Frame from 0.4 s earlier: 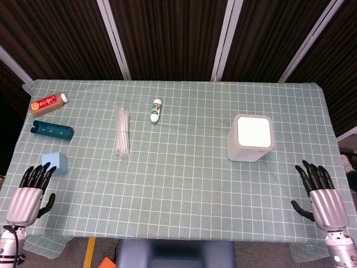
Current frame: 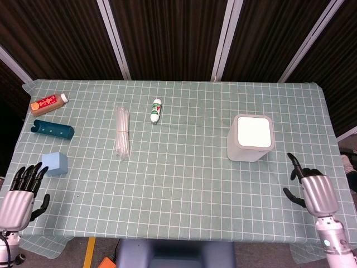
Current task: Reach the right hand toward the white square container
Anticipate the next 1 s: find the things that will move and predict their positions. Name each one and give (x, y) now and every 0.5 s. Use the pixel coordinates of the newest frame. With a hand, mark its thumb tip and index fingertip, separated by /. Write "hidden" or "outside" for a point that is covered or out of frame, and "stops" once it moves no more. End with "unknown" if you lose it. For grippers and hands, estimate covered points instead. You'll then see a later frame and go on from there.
left robot hand: (47, 194)/(47, 167) (42, 196)/(40, 168) (41, 193)/(40, 165)
right robot hand: (284, 189)/(288, 154) (267, 179)/(262, 144) (261, 179)/(256, 142)

